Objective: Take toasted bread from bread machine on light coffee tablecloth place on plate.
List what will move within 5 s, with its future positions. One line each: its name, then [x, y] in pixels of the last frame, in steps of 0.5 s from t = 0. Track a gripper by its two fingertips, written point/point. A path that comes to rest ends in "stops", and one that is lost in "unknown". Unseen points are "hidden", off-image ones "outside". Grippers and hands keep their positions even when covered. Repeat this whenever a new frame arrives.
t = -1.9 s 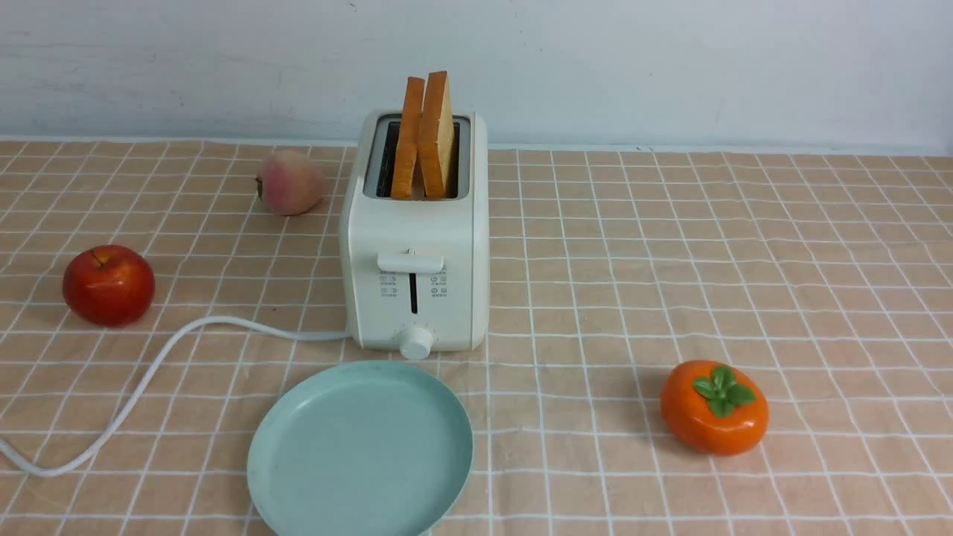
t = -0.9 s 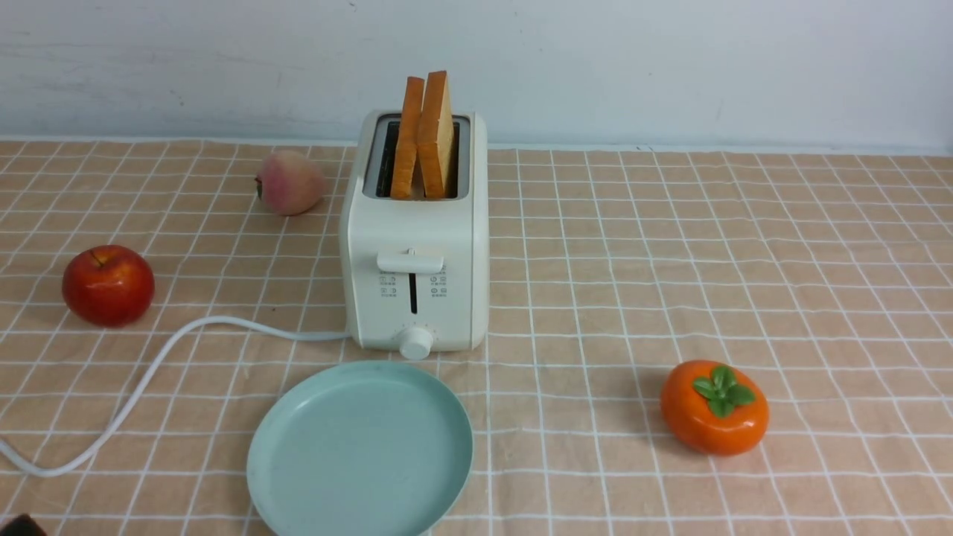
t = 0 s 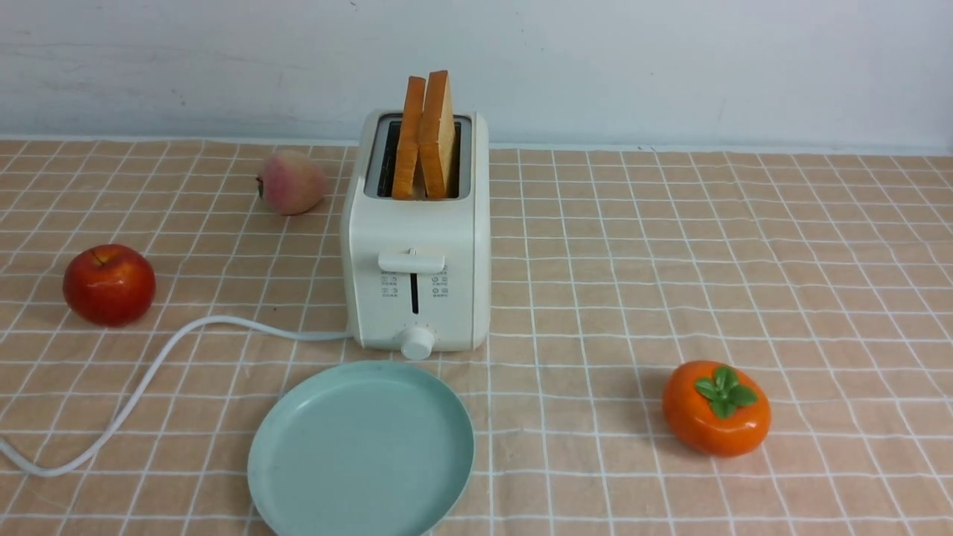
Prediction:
toasted bread slice: [408, 138] [408, 138] [408, 138] [408, 138] [408, 138] [405, 138] [380, 123] [322, 96] [355, 309] [382, 397] [377, 417]
robot's left gripper: outside [77, 350]/[77, 350] [271, 287]/[272, 287] [339, 191]/[340, 191] [378, 152]/[410, 151] [379, 161]/[422, 162] [386, 135]/[392, 135] [249, 62]/[257, 60] [305, 388]/[311, 385] [366, 394]/[372, 391] [333, 415]/[378, 403]
robot's right gripper: outside outside [928, 470]/[929, 470] [909, 459]/[911, 459] [901, 467]/[903, 467] [901, 462]/[903, 462] [897, 458]/[899, 458] [894, 449]/[898, 450] [888, 437]/[893, 437] stops

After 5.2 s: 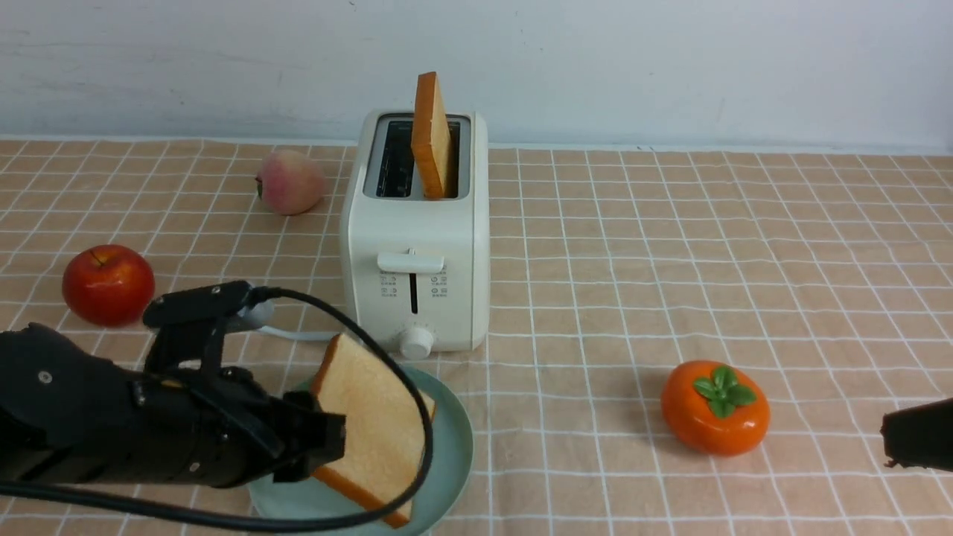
toasted bread slice: [368, 429] [359, 457] stops
toasted bread slice: [430, 136] [430, 136] [431, 136] [442, 153] [468, 193] [494, 233] [470, 299] [371, 402] [382, 435] [393, 447] [393, 447]
robot's left gripper: [302, 444]/[348, 440] [187, 450]/[187, 450] [42, 401]/[43, 401] outside outside outside outside outside outside outside outside
robot's right gripper: [885, 434]/[894, 435] [854, 410]/[863, 411] [552, 200]/[569, 199] [404, 123]/[459, 120] [446, 81]/[455, 80] outside [426, 261]/[434, 262] [381, 340]/[389, 342] [447, 398]/[478, 393] [738, 96]/[738, 96] outside

